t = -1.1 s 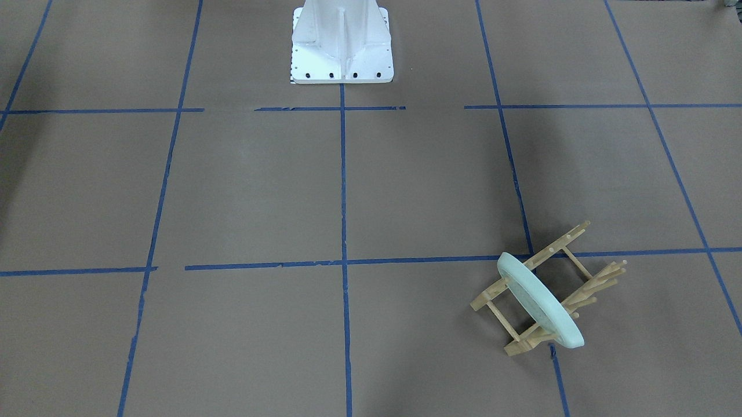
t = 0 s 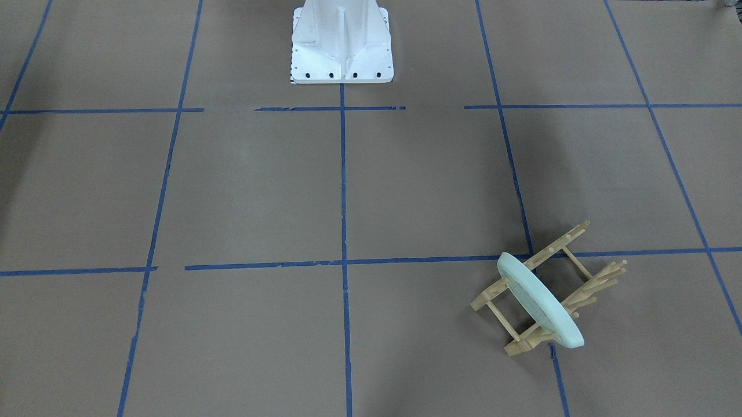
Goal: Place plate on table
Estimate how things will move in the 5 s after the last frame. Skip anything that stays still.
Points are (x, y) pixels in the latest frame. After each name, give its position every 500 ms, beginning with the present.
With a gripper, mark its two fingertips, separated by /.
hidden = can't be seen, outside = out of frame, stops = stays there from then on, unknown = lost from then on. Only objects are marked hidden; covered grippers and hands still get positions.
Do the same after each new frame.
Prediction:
light green plate: (540, 300) (540, 300) (540, 300) (540, 300) (540, 301) (538, 299) (504, 250) (470, 201) (436, 152) stops
robot's left gripper: outside (695, 220)/(666, 221) (619, 253)/(604, 257) (562, 282)/(563, 297) (536, 285)/(535, 300) (532, 296)/(531, 299) (531, 271)/(531, 272) (466, 199)/(466, 199) (406, 165)/(405, 166) (403, 176)/(402, 177) (413, 171)/(405, 176)

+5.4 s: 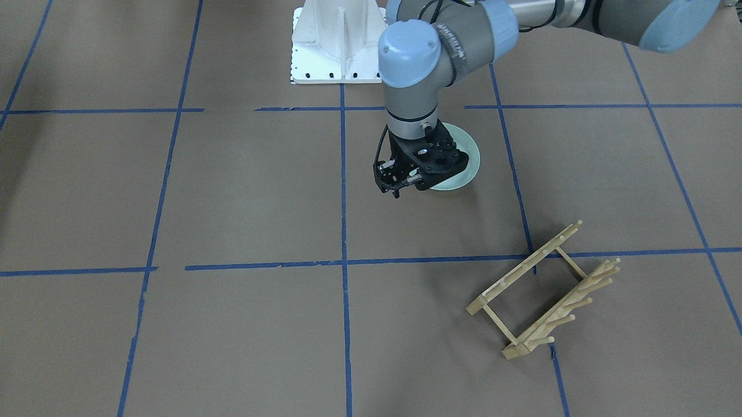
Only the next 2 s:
robot's left gripper: (433, 177)/(398, 195) (572, 218)/(529, 232) outside/(724, 213) outside outside

